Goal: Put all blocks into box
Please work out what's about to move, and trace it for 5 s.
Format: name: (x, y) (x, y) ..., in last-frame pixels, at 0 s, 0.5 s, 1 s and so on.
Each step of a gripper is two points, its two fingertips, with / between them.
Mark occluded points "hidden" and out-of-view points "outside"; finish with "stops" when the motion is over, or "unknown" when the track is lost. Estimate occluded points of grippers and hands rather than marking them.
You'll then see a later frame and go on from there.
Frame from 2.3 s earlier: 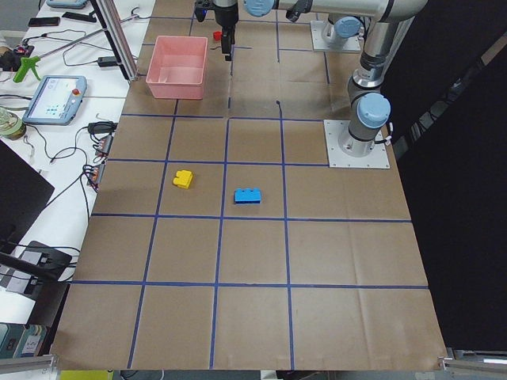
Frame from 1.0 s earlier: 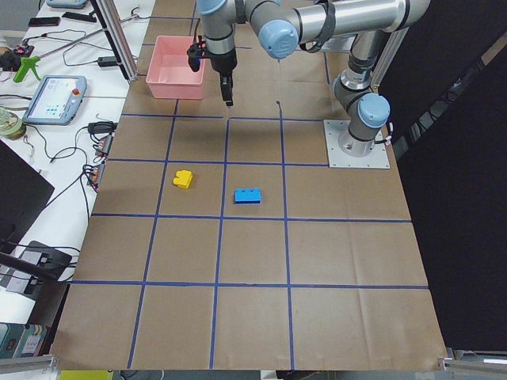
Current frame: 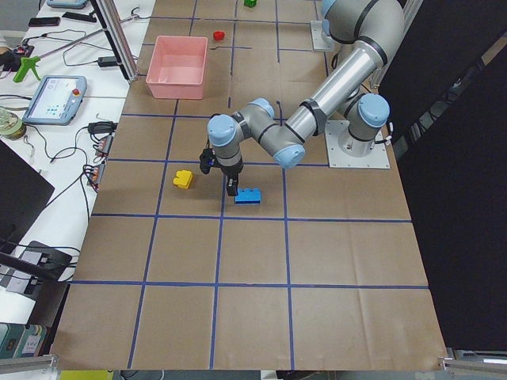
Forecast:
blue block: (247, 196) (247, 196) (244, 189) (240, 180) (235, 170) (215, 131) (196, 91) (183, 69) (180, 74) (178, 79) (178, 79)
robot's left gripper: (236, 192)/(238, 172) (239, 203)/(241, 182) (243, 206)/(245, 187) (244, 203)/(245, 189) (229, 177)/(232, 163) (201, 127)/(208, 116) (181, 84)/(190, 76) (173, 67)/(182, 61) (170, 69)/(179, 63) (172, 67)/(184, 58) (169, 87)/(179, 74)
robot's right gripper: outside outside outside outside outside outside (255, 2)/outside (258, 2)/outside (257, 2)/outside outside outside

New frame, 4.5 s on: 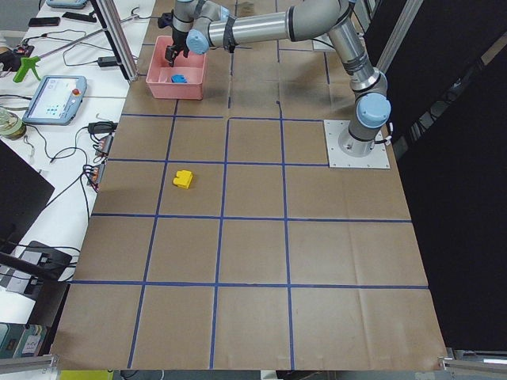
green block: hidden hidden hidden hidden hidden (190, 51) (188, 64) stops
robot's left gripper: (172, 67)/(185, 58) (167, 84)/(178, 71) (186, 125)/(194, 108) (188, 155)/(200, 138) (174, 164)/(195, 155) (173, 172)/(194, 166) (175, 177)/(197, 173) (178, 180)/(200, 174) (175, 181)/(197, 175) (173, 182)/(194, 177) (174, 182)/(193, 178)
robot's right gripper: outside outside outside outside (200, 33)/(199, 25) (192, 57)/(191, 49) (186, 47)/(185, 36) (190, 23)/(189, 13) (208, 14)/(204, 6) (218, 28)/(214, 19) (221, 39)/(217, 30)

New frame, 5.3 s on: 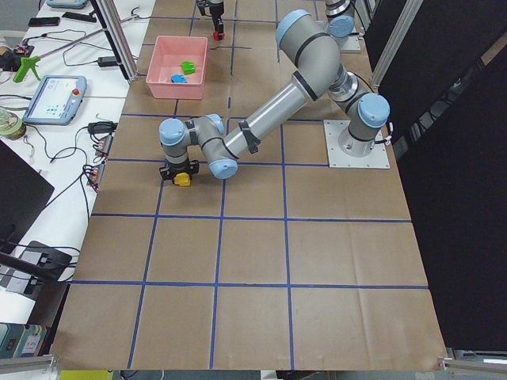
yellow block: (182, 179) (178, 163) (175, 110) (176, 78) hidden hidden hidden hidden hidden hidden hidden
red block: (219, 36) (215, 29) (208, 9) hidden hidden hidden hidden hidden hidden (194, 65) (200, 68)
robot's left gripper: (175, 181)/(191, 178) (171, 166)/(187, 163) (168, 110)/(184, 110) (172, 74)/(186, 78) (173, 68)/(192, 73) (175, 74)/(196, 77) (183, 87)/(204, 86) (192, 97)/(210, 88) (209, 84)/(220, 70) (220, 66)/(224, 51) (230, 54)/(231, 38)
robot's right gripper: (221, 40)/(219, 34) (217, 33)/(216, 30) (207, 7)/(206, 3) outside (205, 0)/outside (203, 2)/outside (191, 24)/(190, 20) (188, 50)/(188, 46) (187, 51)/(186, 42) (190, 35)/(189, 24) (205, 12)/(205, 1)

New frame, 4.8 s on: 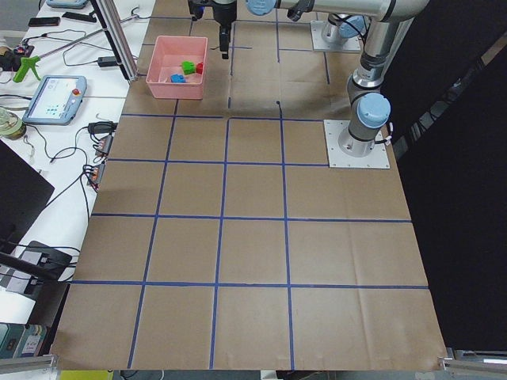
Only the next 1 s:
robot's right gripper: (197, 21)/(197, 9) (219, 4)/outside outside

